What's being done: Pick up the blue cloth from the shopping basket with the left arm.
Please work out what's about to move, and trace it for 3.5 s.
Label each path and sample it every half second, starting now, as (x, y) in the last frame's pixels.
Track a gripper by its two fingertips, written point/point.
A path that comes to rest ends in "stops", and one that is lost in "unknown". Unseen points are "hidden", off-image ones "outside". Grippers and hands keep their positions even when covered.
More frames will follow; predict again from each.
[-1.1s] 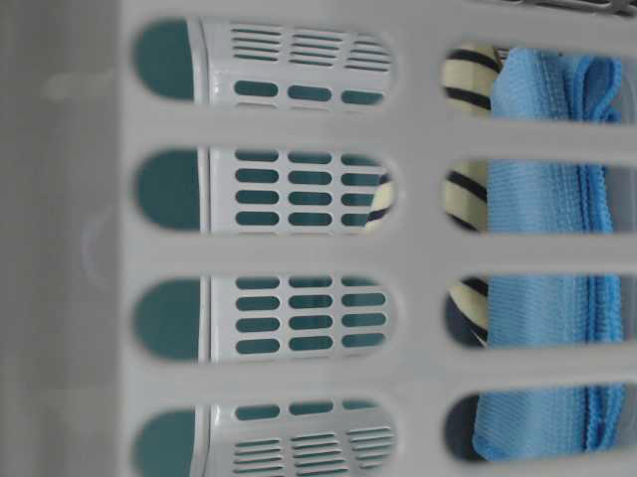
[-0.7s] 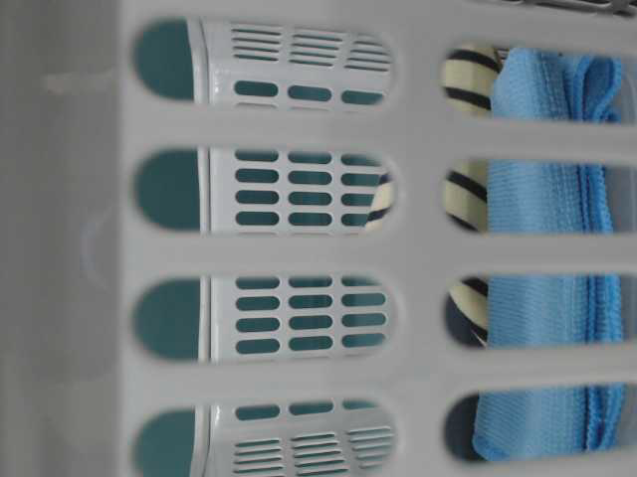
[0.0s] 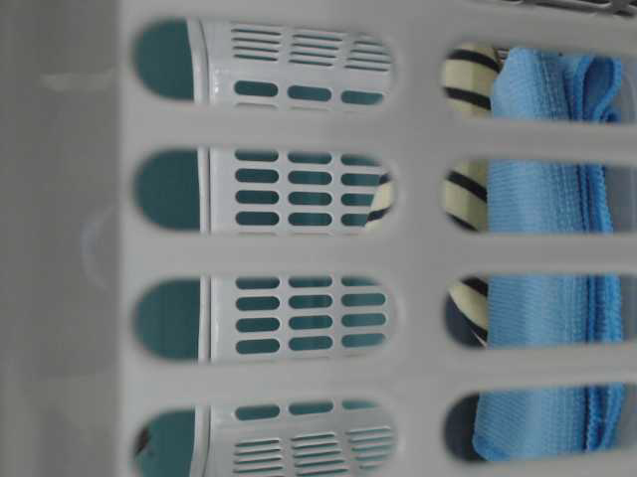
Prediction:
blue folded cloth: (550, 254) (551, 255) (554, 257) (392, 270) (227, 283) hidden hidden hidden
robot gripper: (148, 432)/(129, 397) (296, 317)/(298, 270) (593, 286)/(560, 259) (427, 288)/(404, 260) (256, 290)/(243, 262) outside outside outside

